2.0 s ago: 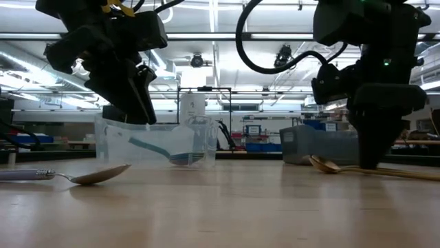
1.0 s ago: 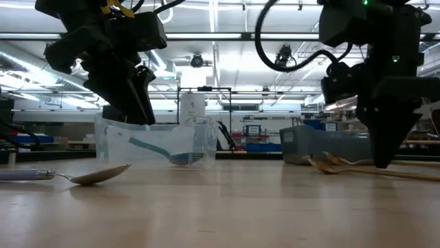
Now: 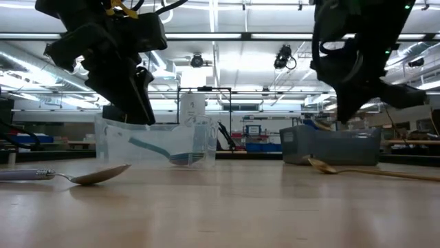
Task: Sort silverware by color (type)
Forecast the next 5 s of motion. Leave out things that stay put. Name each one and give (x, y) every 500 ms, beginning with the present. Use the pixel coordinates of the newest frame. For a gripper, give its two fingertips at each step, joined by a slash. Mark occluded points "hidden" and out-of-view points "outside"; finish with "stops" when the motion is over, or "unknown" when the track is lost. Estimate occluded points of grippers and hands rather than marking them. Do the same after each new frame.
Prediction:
gold spoon: (359, 129) (341, 124) (335, 131) (329, 136) hidden hidden hidden hidden hidden hidden hidden
robot's left gripper: (153, 123)/(147, 123) (150, 123)/(144, 122) (150, 123)/(144, 122) (148, 124)/(143, 122) (135, 124)/(128, 120) (112, 129)/(103, 123) (85, 131)/(73, 125) (79, 152)/(65, 150) (78, 155)/(64, 153) (61, 183)/(40, 186) (49, 190)/(47, 191)
robot's right gripper: (343, 122)/(342, 121) (332, 115)/(331, 115) (322, 120)/(322, 120) (315, 143)/(314, 143) (314, 145)/(311, 145) (319, 147)/(312, 144) (311, 124)/(307, 120) (294, 92)/(295, 92) (290, 102)/(293, 103) (262, 108)/(265, 109) (247, 120)/(251, 122)

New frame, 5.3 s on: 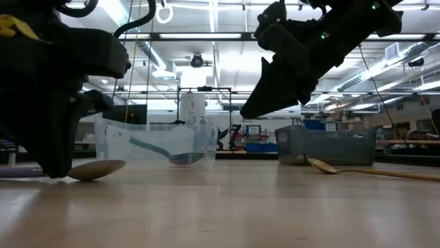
silver spoon with lavender handle: (47, 172) (58, 163) (68, 158) (83, 132) (119, 87) (145, 87) (157, 103) (149, 122) (149, 134) (152, 144) (155, 154)
robot's left gripper: (58, 181)/(57, 181) (76, 166)/(76, 166) (88, 163)/(88, 163) (105, 134)/(105, 134) (139, 83)/(139, 83) (159, 84)/(159, 84) (167, 99)/(167, 99) (159, 118)/(159, 118) (151, 130)/(151, 130) (156, 126)/(157, 127) (167, 98)/(169, 99)
robot's right gripper: (243, 115)/(247, 117) (246, 114)/(249, 116) (247, 113)/(251, 116) (247, 113)/(251, 116) (248, 114)/(251, 117) (246, 112)/(249, 115) (252, 105)/(255, 110) (254, 103)/(258, 108) (254, 102)/(258, 108) (249, 106)/(253, 110) (250, 116)/(252, 118)

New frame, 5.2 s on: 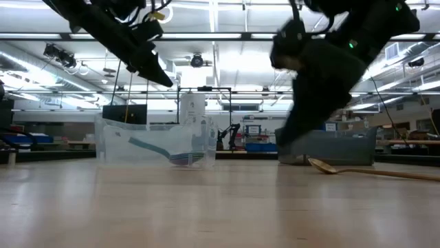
gold spoon: (374, 172) (377, 172) (379, 172) (379, 172) (379, 172) (379, 172) (379, 172) (379, 156) (372, 128) (354, 115) (334, 115)
robot's left gripper: (170, 85)/(172, 85) (170, 76)/(170, 72) (157, 77)/(157, 70) (156, 72)/(156, 64) (166, 59)/(166, 51) (173, 43)/(171, 33) outside (192, 6)/outside (191, 20)/(190, 14) (193, 56)/(192, 49) (189, 54)/(188, 45)
robot's right gripper: (273, 140)/(274, 141) (315, 160)/(316, 159) (334, 149)/(336, 149) (352, 159)/(354, 158) (355, 164)/(355, 163) (367, 175)/(367, 174) (370, 178)/(370, 178) (365, 165)/(365, 165) (358, 123)/(358, 123) (339, 119)/(339, 119) (317, 107)/(317, 107)

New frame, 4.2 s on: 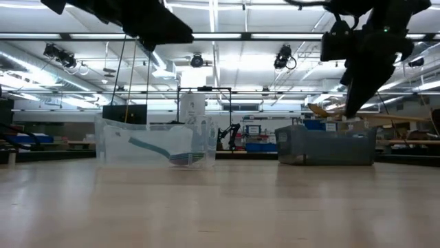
gold spoon: (366, 116) (346, 115) (329, 118) (326, 138) hidden hidden hidden hidden hidden hidden hidden
robot's left gripper: (193, 38)/(191, 31) (191, 56)/(191, 48) (188, 52)/(186, 43) (188, 51)/(187, 42) (188, 52)/(187, 42) (185, 51)/(183, 43) (175, 40)/(173, 32) (169, 32)/(167, 26) (138, 25)/(134, 18) (119, 53)/(118, 48) (107, 54)/(105, 49)
robot's right gripper: (348, 116)/(348, 116) (331, 112)/(331, 112) (318, 115)/(318, 115) (317, 137)/(317, 137) (316, 158)/(316, 157) (308, 142)/(309, 141) (305, 119)/(306, 119) (309, 103)/(310, 105) (306, 68)/(306, 74) (312, 53)/(311, 60) (332, 46)/(330, 53)

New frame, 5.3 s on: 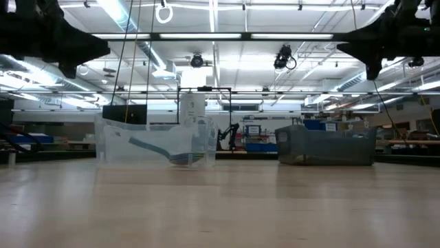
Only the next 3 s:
robot's left gripper: (109, 50)/(107, 44) (99, 33)/(96, 30) stops

